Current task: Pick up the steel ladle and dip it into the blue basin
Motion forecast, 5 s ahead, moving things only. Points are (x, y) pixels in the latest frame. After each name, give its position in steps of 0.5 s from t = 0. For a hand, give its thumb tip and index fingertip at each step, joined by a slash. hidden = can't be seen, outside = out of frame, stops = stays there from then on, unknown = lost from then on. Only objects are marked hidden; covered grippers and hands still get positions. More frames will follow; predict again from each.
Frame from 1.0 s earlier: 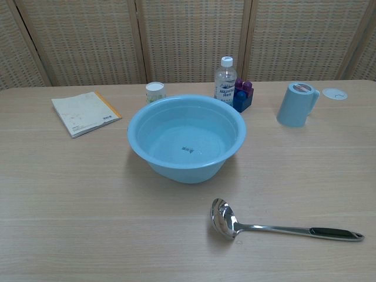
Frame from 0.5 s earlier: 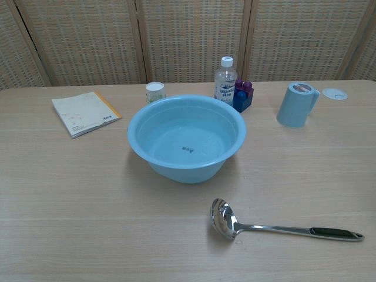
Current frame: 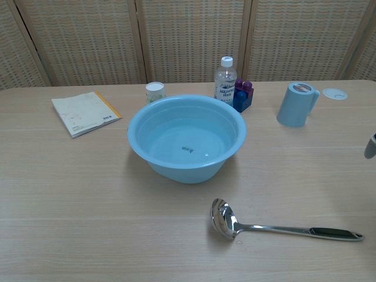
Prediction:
steel ladle with black handle: (276, 227) (276, 227) (276, 227) (276, 226) (276, 226) (276, 222) (276, 222) (277, 222) (274, 218) (278, 213) (292, 189)
five-fingered robot hand: (375, 191)/(368, 156) (345, 239)/(332, 207) (323, 236)/(314, 210) (319, 237)/(311, 214) (322, 237)/(314, 214) (321, 230)/(313, 213) (313, 230)/(307, 216) (312, 228)/(308, 218) (313, 219)/(308, 209) (324, 207)/(317, 197) (341, 183)/(334, 172)

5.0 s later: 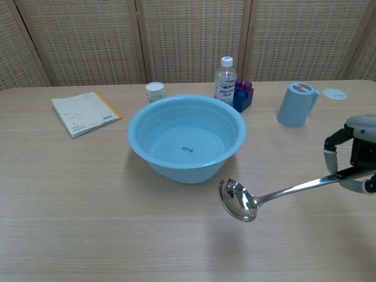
steel ladle with black handle: (292, 189) (281, 143) (251, 83) (229, 92) (226, 96) (226, 111) (223, 113) (216, 122) (211, 131) (212, 113) (216, 101)
five-fingered robot hand: (341, 183)/(334, 172) (332, 130)/(323, 120) (285, 73)/(282, 64) (260, 74)/(256, 67) (253, 79)/(248, 72) (247, 90)/(243, 82) (238, 95)/(235, 87) (233, 107)/(229, 99) (237, 112)/(231, 106) (239, 97)/(234, 90) (242, 86)/(237, 79)

